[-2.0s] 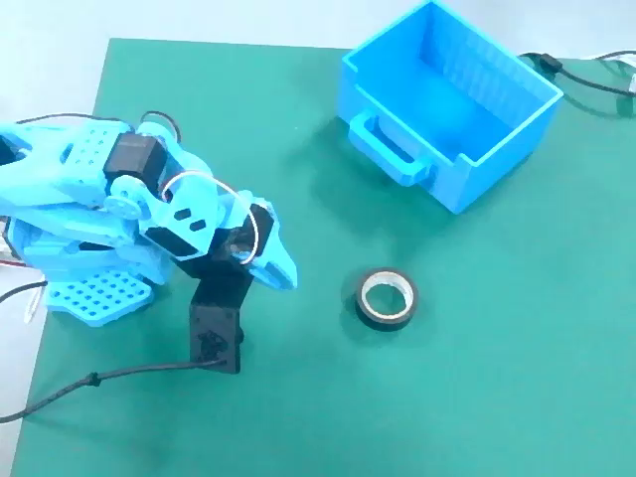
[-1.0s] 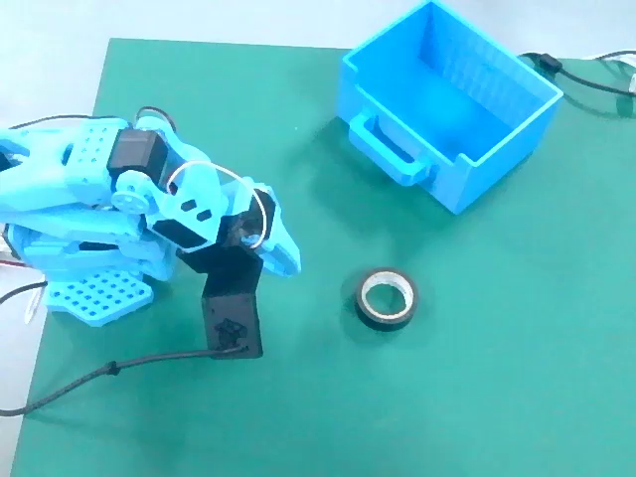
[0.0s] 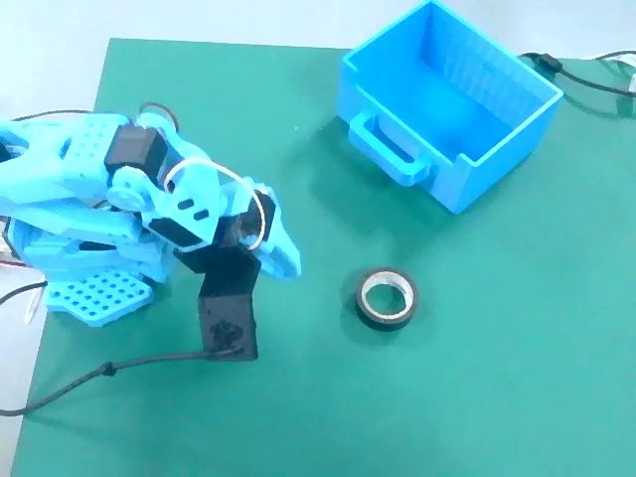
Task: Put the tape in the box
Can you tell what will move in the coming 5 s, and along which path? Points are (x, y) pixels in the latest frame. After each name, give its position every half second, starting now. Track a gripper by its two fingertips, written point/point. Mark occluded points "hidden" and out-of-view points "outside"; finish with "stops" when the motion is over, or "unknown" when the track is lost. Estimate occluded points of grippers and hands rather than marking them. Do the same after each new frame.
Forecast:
black tape roll: (387, 299) (387, 299) (387, 299) (387, 299) (387, 299) (387, 299) (386, 299) (386, 299) (386, 298) (400, 288) (448, 227)
gripper: (294, 277)/(294, 277) (312, 255)/(315, 254) (329, 262)/(350, 263) (316, 275)/(348, 279) (342, 279)/(378, 282) (340, 294)/(375, 298) (344, 302)/(377, 306) (347, 301)/(351, 301) (347, 301)/(349, 301) (366, 292)/(368, 292) (409, 243)/(412, 242)

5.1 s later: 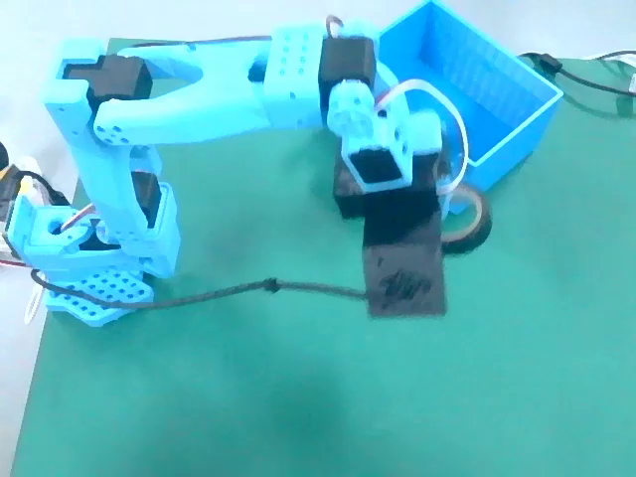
black tape roll: (455, 219) (469, 98) (470, 64) (466, 61) (459, 56) (459, 58) (453, 79) (442, 121) stops
gripper: (418, 230)/(421, 229) (446, 112)/(448, 111) (436, 61)/(438, 59) (443, 75)/(445, 73) (439, 76)/(441, 75) (441, 78)/(443, 76) (436, 77)/(447, 68) (438, 78)/(463, 58) (440, 80)/(465, 61) (444, 83)/(473, 63) (407, 99)/(440, 79)

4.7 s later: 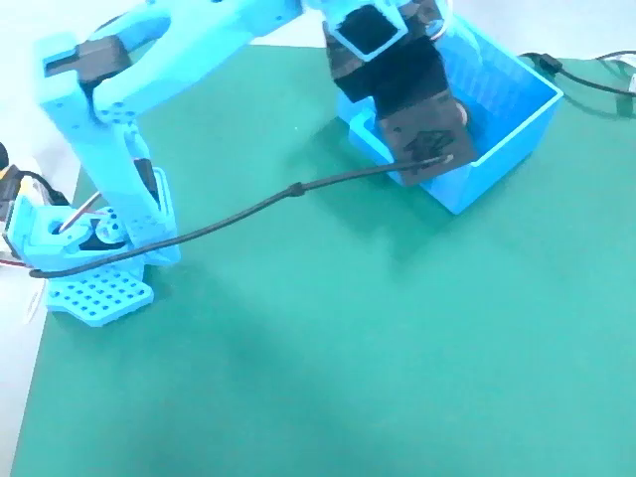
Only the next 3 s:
gripper: (436, 94)/(469, 74) (367, 122)/(400, 103) (325, 222)/(354, 214) (301, 263)/(324, 258) (297, 270)/(319, 265) (289, 283)/(291, 283) (288, 286)/(288, 286)

